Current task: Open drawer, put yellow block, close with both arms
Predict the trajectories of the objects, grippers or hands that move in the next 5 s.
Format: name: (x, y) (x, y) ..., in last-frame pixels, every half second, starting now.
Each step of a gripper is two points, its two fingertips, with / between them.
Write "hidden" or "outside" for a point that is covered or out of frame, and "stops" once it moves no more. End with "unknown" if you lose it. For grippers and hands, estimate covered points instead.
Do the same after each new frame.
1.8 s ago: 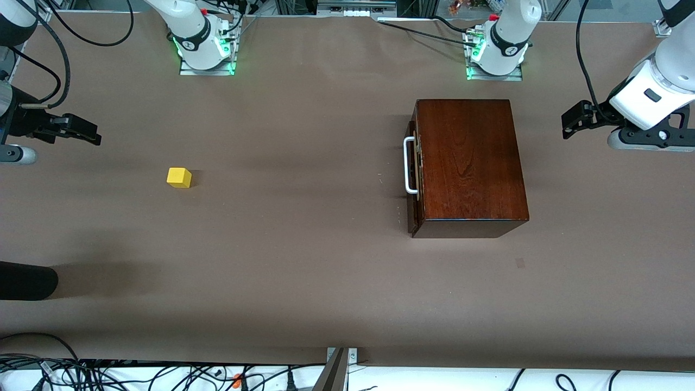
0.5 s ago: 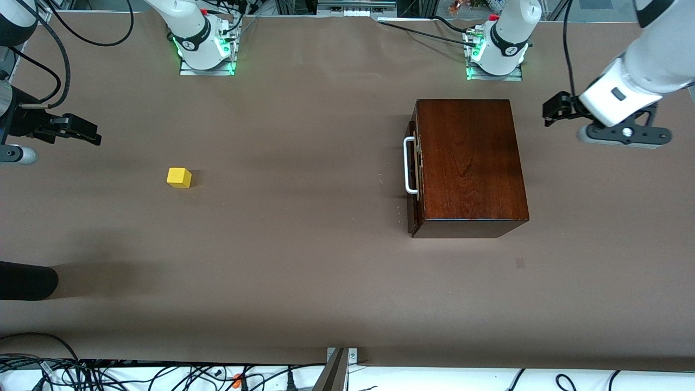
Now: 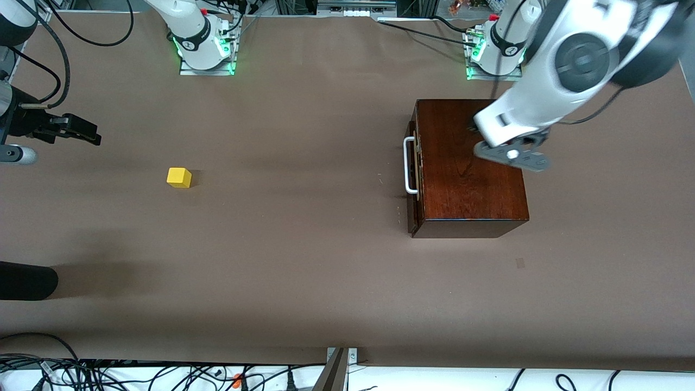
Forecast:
wooden drawer with white handle: (456, 167) (456, 167) (456, 167) (456, 167) (456, 167) (451, 167) (435, 167) (423, 167) (417, 167) stops
robot's left gripper: (478, 131)/(517, 141) (403, 146)/(439, 150) (377, 155)/(410, 158) (380, 161)/(412, 163) (380, 163)/(411, 165) (374, 163)/(403, 163) (360, 165)/(390, 163) (341, 165)/(371, 164) (335, 164)/(366, 163) (349, 145)/(383, 144) (442, 154)/(484, 152)

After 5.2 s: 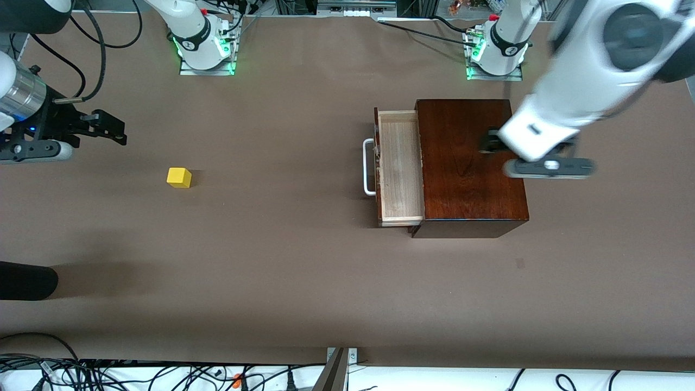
yellow block: (179, 177) (179, 177) (179, 177) (179, 177) (179, 172) (179, 156) (178, 139) (283, 116) (370, 113) (400, 130) (400, 152)
robot's left gripper: (484, 154)/(528, 155) (566, 140)/(613, 144) (563, 130)/(607, 134) (565, 130)/(609, 134) (564, 128)/(608, 132) (563, 127)/(607, 132) (562, 127)/(606, 132) (558, 127)/(602, 132) stops
robot's right gripper: (79, 143)/(122, 141) (111, 163)/(148, 163) (150, 175)/(180, 174) (162, 181)/(190, 182) (172, 184)/(188, 185) (144, 171)/(162, 173) (161, 143)/(181, 150) (267, 116)/(282, 130) (358, 110)/(366, 128) (392, 125)/(395, 143) (393, 147)/(395, 163)

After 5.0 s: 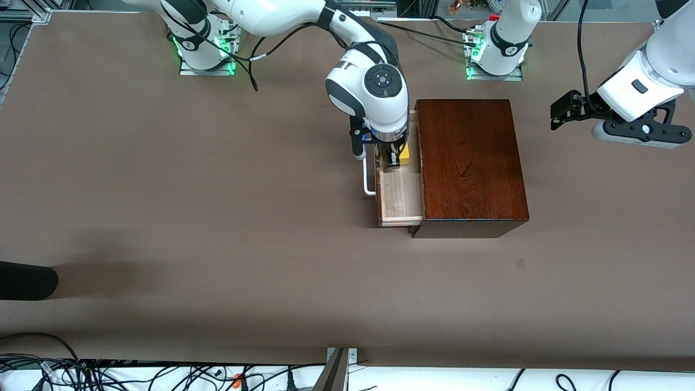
yellow block: (400, 153) (400, 154) (400, 154) (400, 154) (400, 154) (400, 154) (400, 154) (400, 154) (406, 153) (422, 153) hidden
wooden drawer with white handle: (416, 167) (416, 167) (416, 167) (416, 167) (416, 167) (416, 167) (416, 167) (416, 167) (421, 167) (440, 167) (451, 167)
robot's left gripper: (554, 126)/(598, 131) (554, 126)/(598, 131) (554, 124)/(598, 130) (512, 110)/(552, 121) (436, 103)/(462, 130) (379, 121)/(390, 154) (344, 136)/(344, 165) (352, 148)/(348, 175) (366, 149)/(362, 178) (384, 152)/(382, 181) (394, 155)/(393, 185)
robot's right gripper: (393, 147)/(395, 164) (391, 142)/(394, 170) (354, 127)/(363, 160) (239, 135)/(271, 159) (121, 138)/(163, 147) (53, 144)/(96, 144) stops

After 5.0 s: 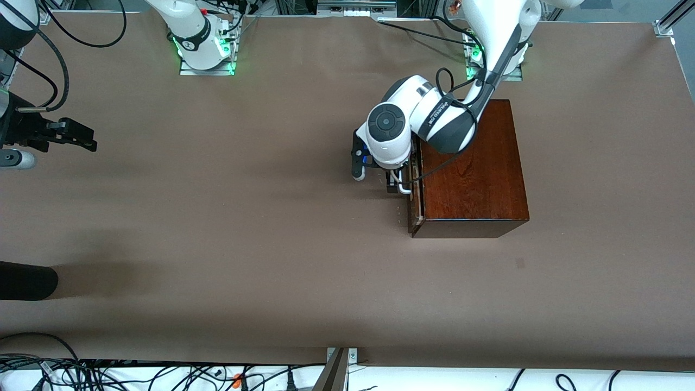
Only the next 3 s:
robot's left gripper: (394, 156)/(394, 186) (401, 159)/(400, 189) (399, 132)/(406, 164) (463, 111)/(492, 138) (527, 124)/(569, 141) (576, 140)/(622, 145) (577, 141)/(622, 145)

